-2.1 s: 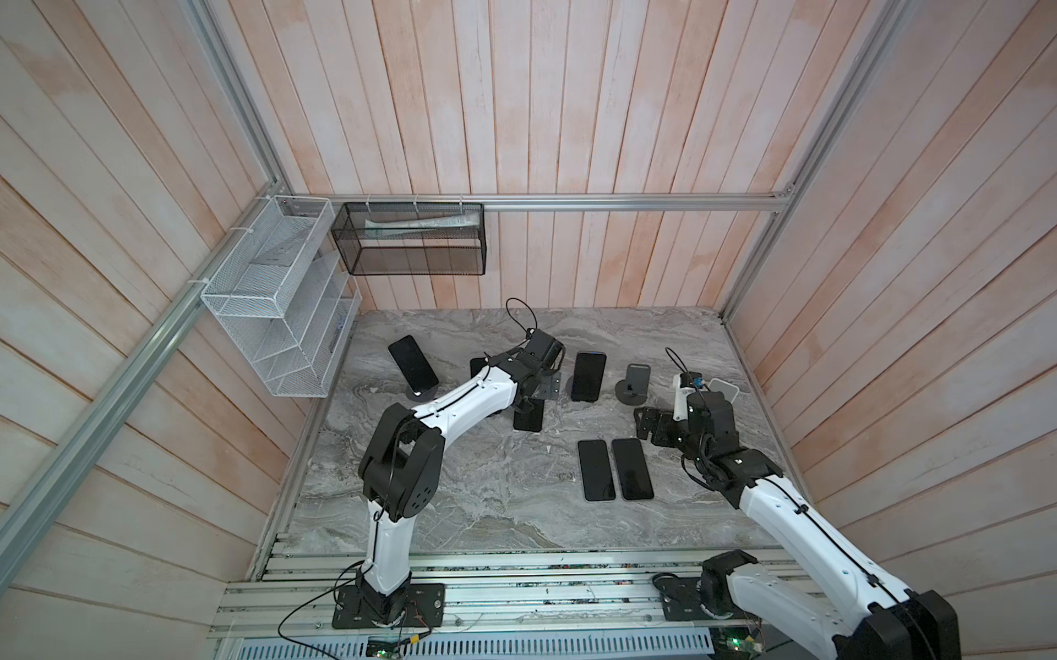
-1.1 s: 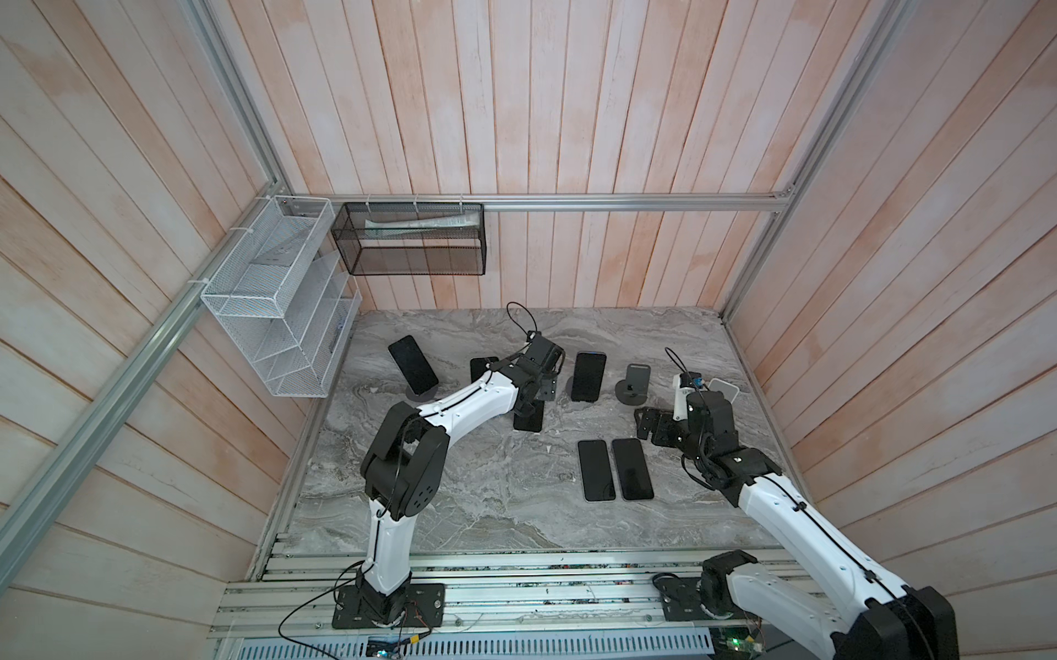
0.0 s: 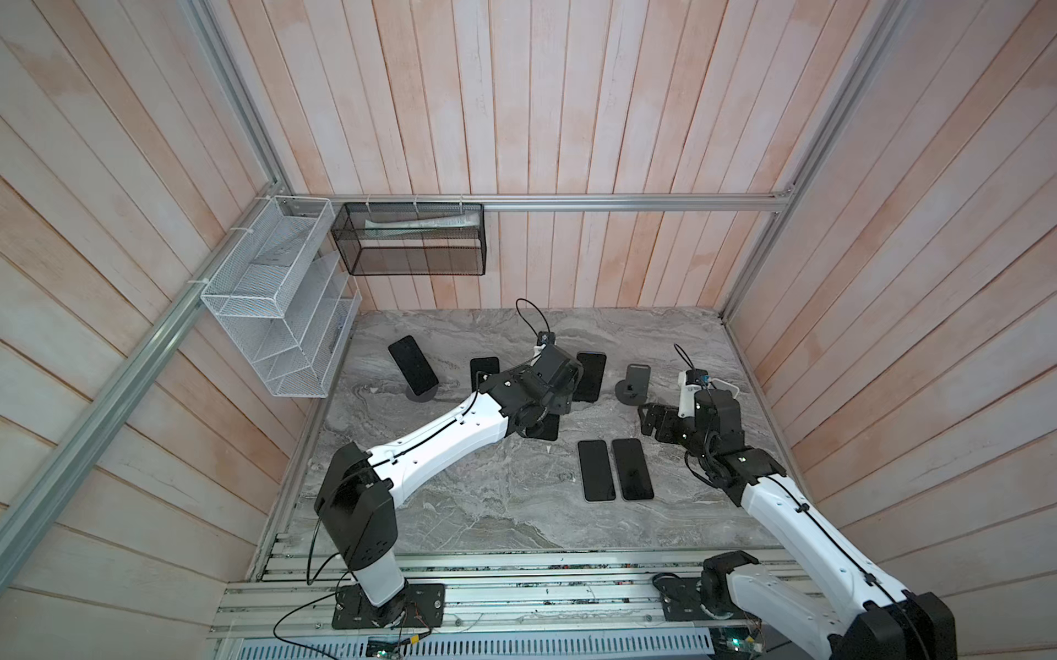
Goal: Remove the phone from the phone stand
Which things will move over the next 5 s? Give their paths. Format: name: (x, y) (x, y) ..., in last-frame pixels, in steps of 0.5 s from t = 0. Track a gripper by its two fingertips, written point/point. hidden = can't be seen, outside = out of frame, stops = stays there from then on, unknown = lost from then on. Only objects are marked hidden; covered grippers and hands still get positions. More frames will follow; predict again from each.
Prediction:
black smartphone: (543, 411) (555, 456) (558, 473) stops
left gripper: (528, 406)/(561, 409) (539, 450)/(573, 450) (541, 464)/(576, 464) (542, 466)/(576, 466) (542, 464)/(575, 464) (542, 464)/(575, 464) (540, 465)/(576, 465) (538, 461)/(580, 461) (535, 435)/(564, 427) (519, 417)/(533, 400) (491, 430)/(507, 416)
right gripper: (639, 406)/(642, 432) (642, 404)/(645, 432) (644, 404)/(647, 434) (644, 405)/(647, 434) (642, 406)/(646, 434) (641, 406)/(644, 434) (641, 406)/(644, 434) (640, 407)/(644, 435) (639, 409)/(643, 436) (629, 398)/(631, 424) (607, 369)/(606, 395)

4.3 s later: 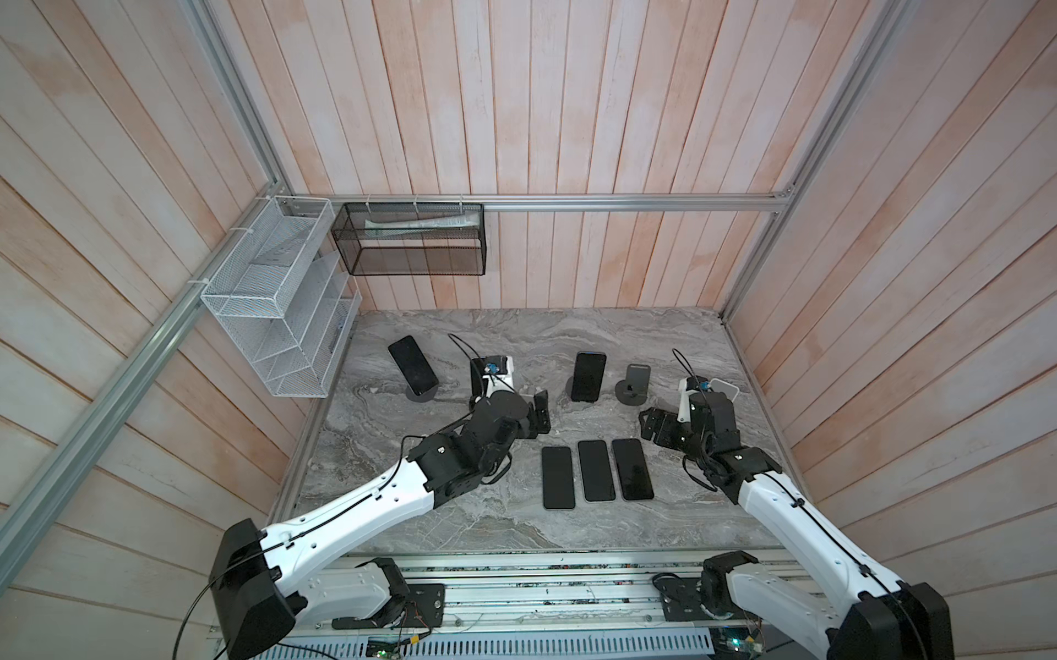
black smartphone: (588, 376) (588, 376) (588, 376) (588, 376) (588, 376) (588, 376) (586, 376) (587, 370) (581, 374) (554, 406) (532, 436)
left gripper: (532, 411)/(545, 393) (504, 424)/(519, 409) (477, 437)/(493, 424) (466, 444)/(482, 434) (466, 446)/(482, 437) (466, 446)/(482, 437) (465, 446)/(481, 436) (464, 444)/(480, 434) (454, 440)/(470, 429) (436, 442)/(454, 427) (425, 447)/(444, 432)
right gripper: (639, 411)/(642, 437) (617, 383)/(618, 408) (595, 354)/(593, 380) (580, 341)/(577, 366) (572, 349)/(585, 364) (570, 364)/(605, 368) (570, 369)/(603, 373) (573, 366)/(604, 369) (565, 371)/(597, 374) (536, 402)/(570, 405) (514, 431)/(549, 433)

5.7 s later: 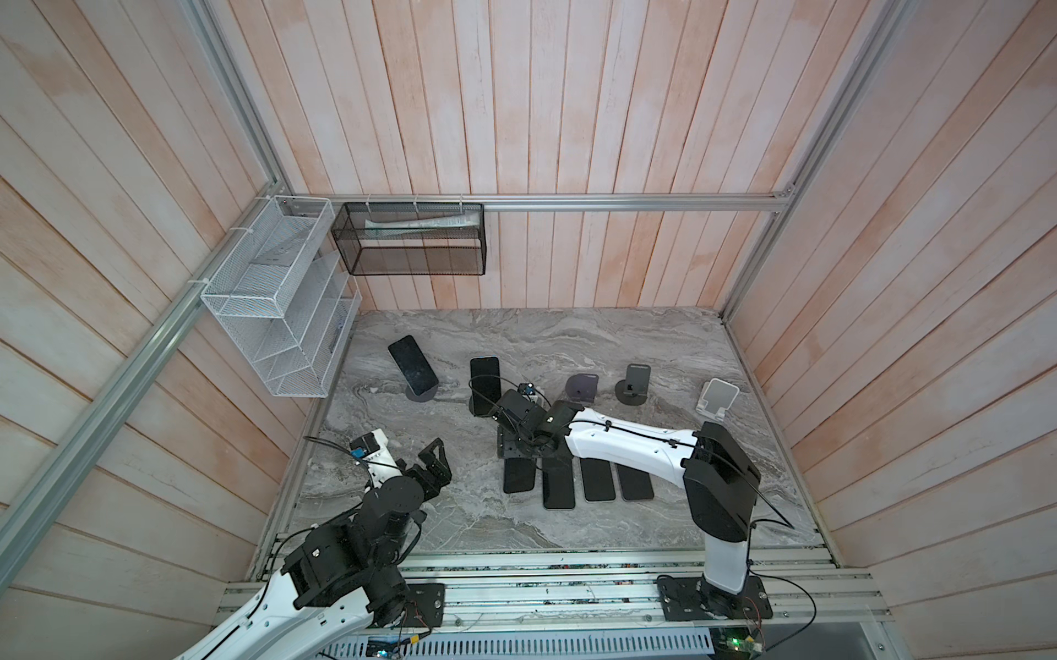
left gripper: (420, 454)/(439, 439) (428, 451)/(448, 437) (432, 450)/(452, 435) (429, 453)/(449, 436) (425, 454)/(446, 437) (427, 454)/(447, 438) (433, 452)/(452, 438) (442, 443)/(459, 430) (456, 419)/(473, 408) (465, 389)/(499, 389) (467, 378)/(511, 382)
right gripper: (502, 455)/(538, 457) (504, 459)/(539, 459) (505, 463)/(541, 463) (505, 467)/(540, 467) (502, 467)/(537, 469) (501, 467)/(537, 469) (499, 467)/(541, 468) (508, 452)/(543, 459) (557, 399)/(559, 425) (631, 393)/(631, 417) (638, 399)/(640, 422)

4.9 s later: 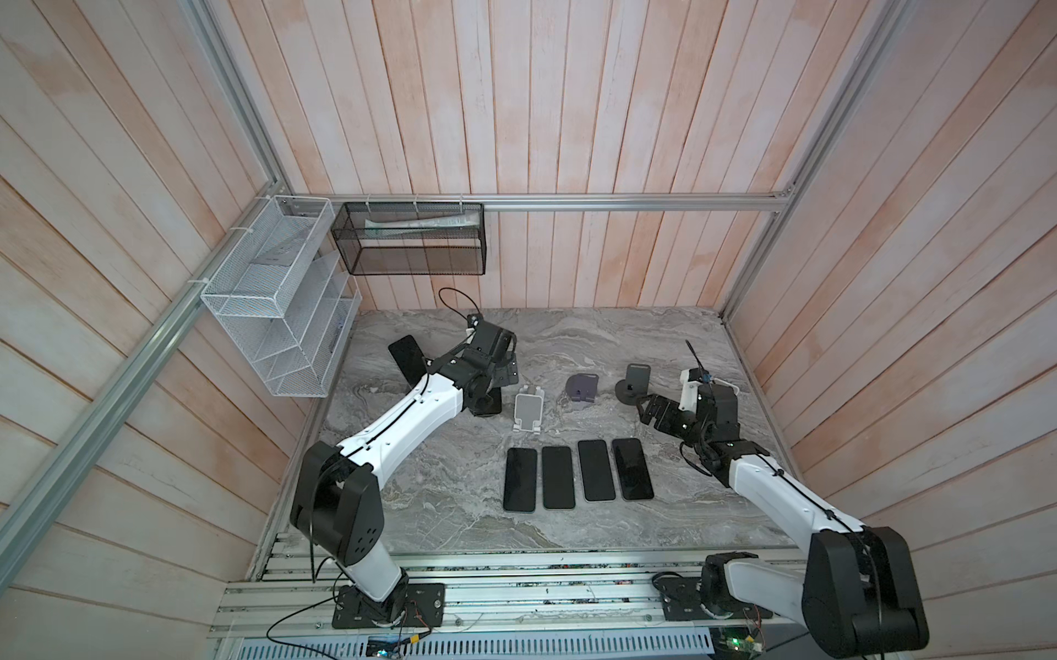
black smartphone: (486, 386) (486, 386) (486, 386) (486, 386) (486, 386) (484, 383) (478, 384) (473, 440) (476, 468) (478, 476) (479, 479)
left gripper: (467, 380)/(510, 383) (467, 375)/(512, 379) (467, 377)/(510, 379) (466, 380)/(509, 381) (469, 380)/(504, 380) (468, 378)/(501, 378) (461, 381)/(494, 381) (456, 433)/(491, 433) (460, 457)/(494, 457) (462, 464)/(496, 464) (462, 467)/(497, 467)
right gripper: (637, 399)/(639, 422) (640, 397)/(642, 420) (638, 397)/(640, 421) (634, 398)/(637, 422) (629, 399)/(637, 424) (632, 401)/(637, 426) (626, 401)/(637, 427) (618, 404)/(633, 430) stops

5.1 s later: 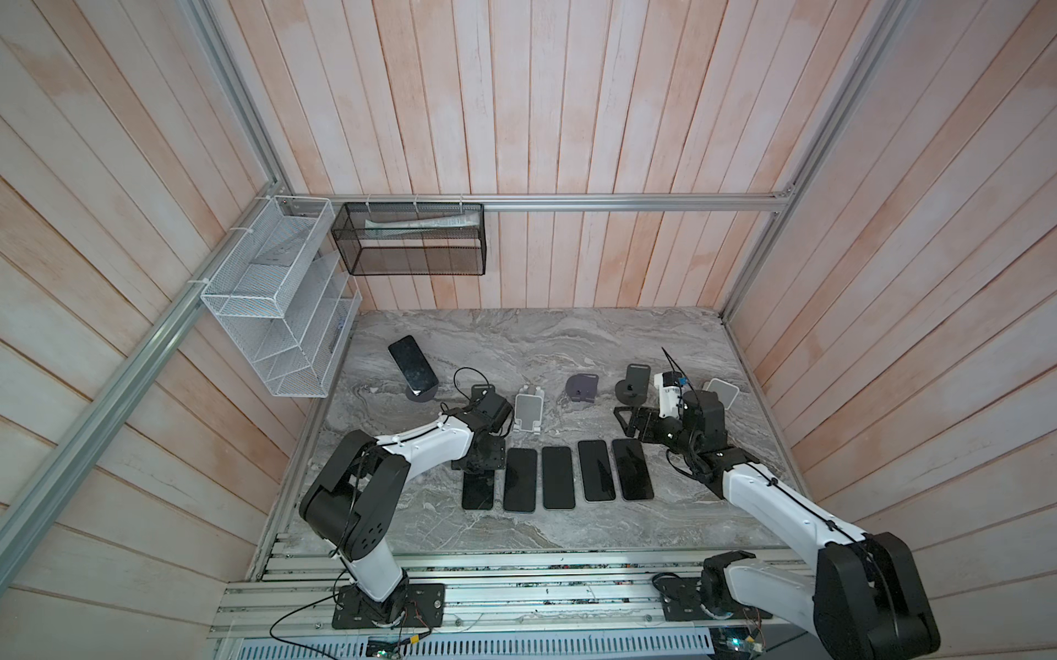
left gripper: (462, 467)/(497, 467) (462, 467)/(497, 467) (462, 467)/(499, 467) (460, 463)/(502, 463) (447, 437)/(487, 432) (427, 407)/(459, 394) (420, 405)/(452, 393) (414, 403)/(444, 391) (410, 398)/(440, 386) (406, 394)/(436, 384) (403, 386)/(432, 379)

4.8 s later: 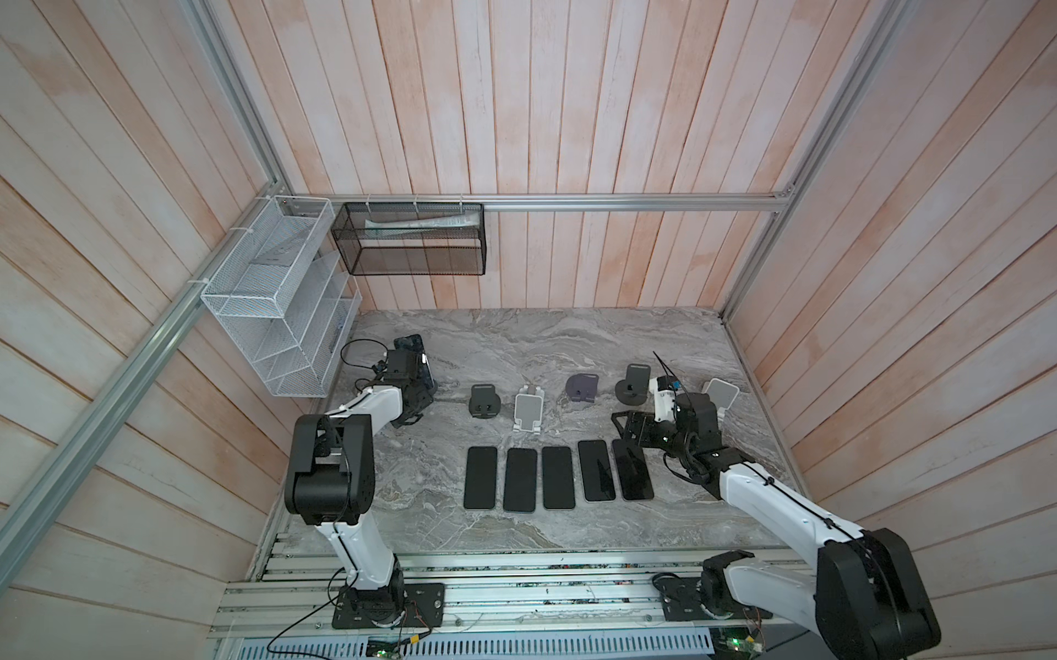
black smartphone: (413, 363) (413, 363) (413, 363) (413, 363) (413, 363) (413, 363) (413, 362) (414, 359) (415, 356) (425, 428) (431, 449)
left gripper: (405, 391)/(434, 384) (399, 378)/(428, 370) (397, 353)/(430, 346) (394, 354)/(434, 348) (393, 353)/(434, 347) (394, 354)/(432, 349) (395, 354)/(431, 349) (397, 352)/(431, 348) (398, 350)/(431, 346) (409, 419)/(443, 417) (415, 438)/(450, 437)

